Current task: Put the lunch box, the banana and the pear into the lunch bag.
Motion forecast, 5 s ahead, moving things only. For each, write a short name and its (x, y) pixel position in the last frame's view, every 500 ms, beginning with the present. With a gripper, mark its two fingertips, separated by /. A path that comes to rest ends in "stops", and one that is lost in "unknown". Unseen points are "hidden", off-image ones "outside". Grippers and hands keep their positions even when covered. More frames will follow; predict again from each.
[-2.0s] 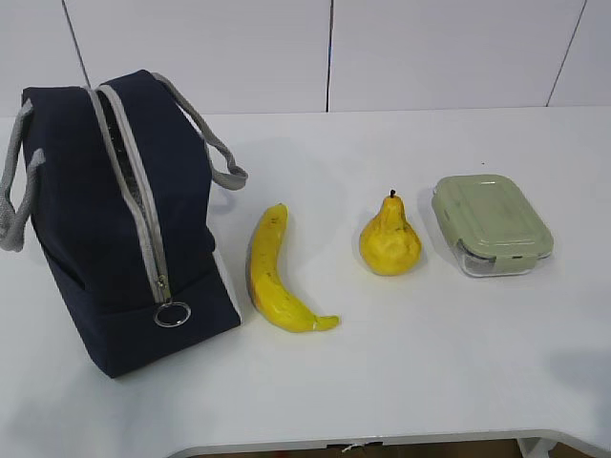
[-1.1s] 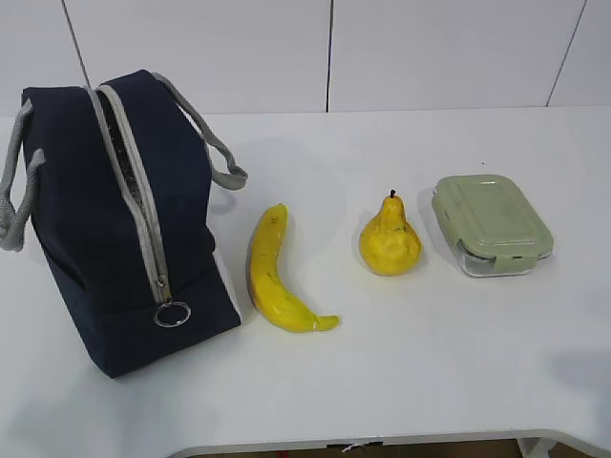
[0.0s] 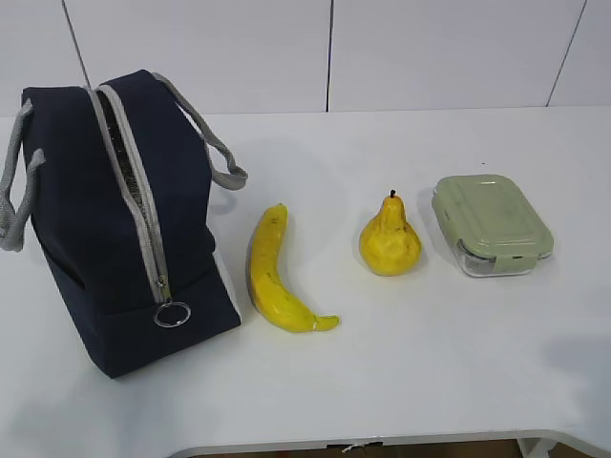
robot's right gripper: outside outside outside outside (582, 112)/outside (576, 109)/outside (555, 132)/(585, 144) (550, 152)/(575, 164) (544, 163)/(564, 180) (534, 187)/(553, 203) (523, 195)/(538, 213)

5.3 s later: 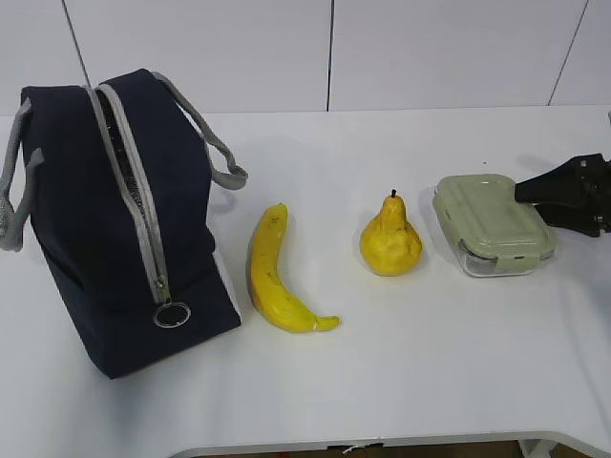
green-lidded lunch box: (492, 225) (492, 225) (492, 225) (492, 225) (492, 225) (488, 226) (486, 227) (486, 228) (485, 228) (485, 220) (484, 211)
robot's right gripper: (520, 194)/(534, 212) (518, 198)/(532, 217) (511, 200)/(525, 218) (512, 201)/(525, 219) (511, 201)/(525, 219) (504, 205)/(518, 222) (503, 206)/(517, 222) (504, 207)/(514, 221) (504, 206)/(514, 220) (505, 193)/(515, 209) (505, 189)/(514, 210)

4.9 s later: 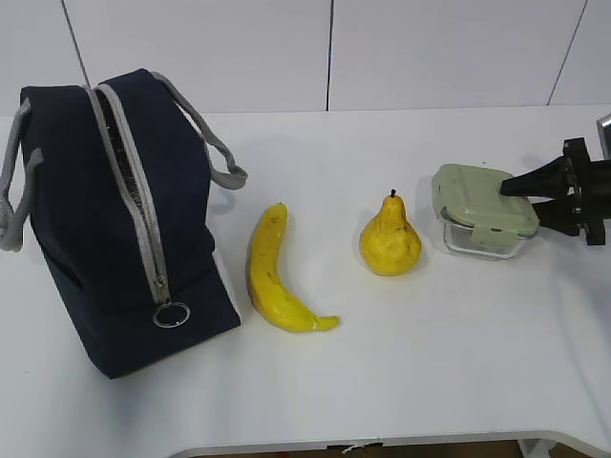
green-lidded lunch box: (484, 211) (484, 213) (484, 215) (484, 216) (484, 216) (484, 217) (484, 217) (484, 216) (488, 203) (488, 162) (443, 102)
robot's left gripper: outside outside outside outside outside (51, 217)/(95, 197) (52, 214)/(95, 198) (83, 206)/(85, 205) (84, 205)/(86, 204) (87, 203)/(89, 202) (86, 195)/(88, 194)
robot's right gripper: (505, 189)/(514, 210) (505, 192)/(514, 212) (505, 193)/(514, 213) (505, 194)/(514, 213) (505, 194)/(514, 213) (505, 194)/(514, 214) (505, 194)/(514, 214) (505, 194)/(514, 214) (508, 187)/(517, 207) (522, 143)/(531, 165) (469, 75)/(478, 100)

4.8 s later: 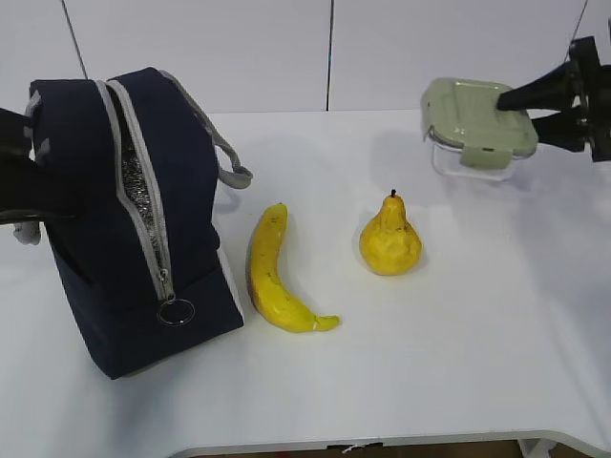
green-lidded lunch box: (478, 129) (389, 70) (290, 47) (191, 40) (169, 71) (154, 103) (158, 134) (154, 161) (145, 201) (143, 228) (143, 234)
robot's left gripper: (88, 202)/(89, 201) (86, 192)/(87, 191) (86, 192)/(88, 191) (87, 196)/(89, 195) (87, 195)/(88, 194) (87, 194)/(89, 193) (90, 192)/(91, 191) (91, 188)/(93, 187) (91, 187)/(92, 187) (96, 194)/(97, 194) (93, 196)/(94, 195)
robot's right gripper: (501, 103)/(510, 127) (412, 29)/(423, 57) (312, 7)/(328, 40) outside/(238, 11) outside/(199, 27) (176, 51)/(209, 71) (135, 104)/(171, 100) (136, 129)/(166, 113) (108, 183)/(136, 160) (117, 212)/(143, 189) (115, 217)/(144, 190)

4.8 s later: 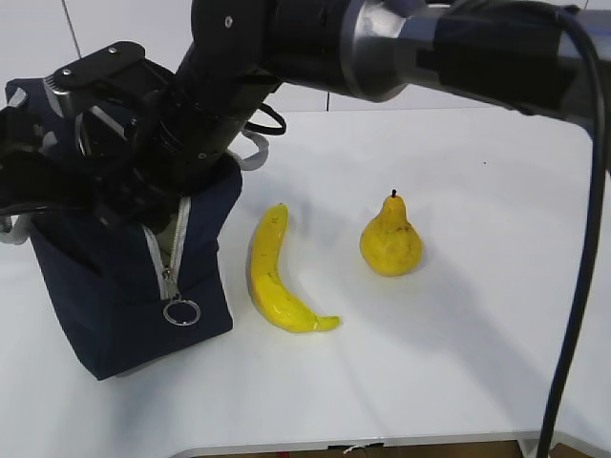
navy lunch bag: (129, 225) (129, 221) (127, 217) stops
robot's left gripper: (95, 194)/(96, 193) (92, 196)/(93, 195) (92, 196)/(93, 195) (90, 191)/(91, 190) (89, 191)/(90, 190) (84, 193)/(85, 193) (84, 198)/(85, 198) (85, 204)/(86, 203) (81, 205)/(82, 205) (82, 194)/(83, 194) (82, 194)/(84, 193)
robot's right gripper: (116, 218)/(145, 191) (97, 196)/(134, 163) (112, 168)/(148, 133) (155, 76)/(196, 46) (237, 45)/(280, 25) (275, 118)/(317, 95) (292, 212)/(332, 182) (283, 251)/(322, 220) (286, 259)/(324, 232) (269, 272)/(303, 243) (257, 289)/(291, 263)

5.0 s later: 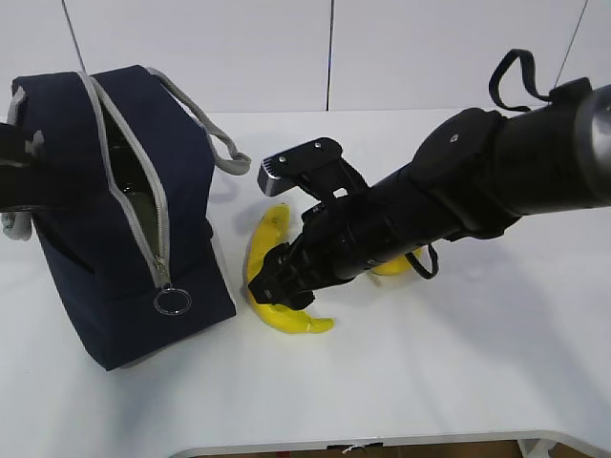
yellow banana: (272, 279) (272, 279) (272, 279) (272, 279) (270, 279) (272, 275) (293, 269) (312, 265) (318, 257) (341, 189) (292, 124)
robot's right gripper: (257, 289)/(291, 263) (253, 296)/(287, 269) (253, 304)/(285, 277) (247, 306)/(279, 279) (250, 308)/(277, 284) (251, 310)/(272, 293) (274, 311)/(293, 289) (297, 279)/(311, 259) (301, 278)/(312, 261) (331, 205)/(341, 188) (303, 89)/(317, 73)

